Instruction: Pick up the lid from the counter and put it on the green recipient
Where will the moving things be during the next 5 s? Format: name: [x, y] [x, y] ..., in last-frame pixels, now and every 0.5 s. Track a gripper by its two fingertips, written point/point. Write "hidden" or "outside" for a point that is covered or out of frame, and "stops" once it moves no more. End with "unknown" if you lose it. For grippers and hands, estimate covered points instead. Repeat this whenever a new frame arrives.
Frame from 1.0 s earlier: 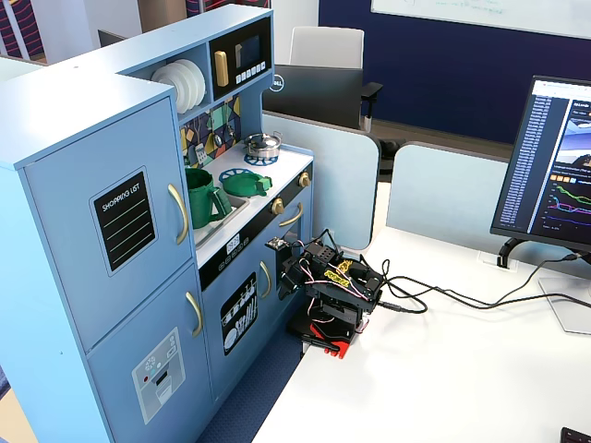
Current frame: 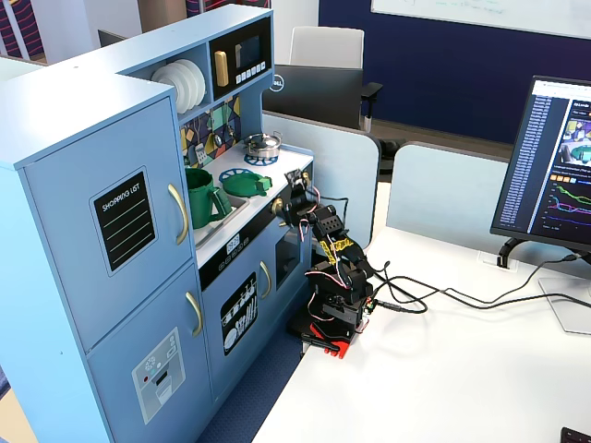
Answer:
green lid: [246, 185] [246, 185] [246, 185] [246, 185] [238, 171] [225, 152] [207, 160] [198, 171] [196, 176] stops
black robot gripper: [276, 214]/[279, 211] [255, 195]/[263, 191] [249, 191]/[264, 183] [252, 187]/[262, 182] [248, 172]/[256, 168] [237, 156]/[245, 150] [220, 161]/[227, 156] [209, 171]/[217, 163] [212, 179]/[220, 167] [221, 186]/[231, 169] [255, 226]/[267, 210]

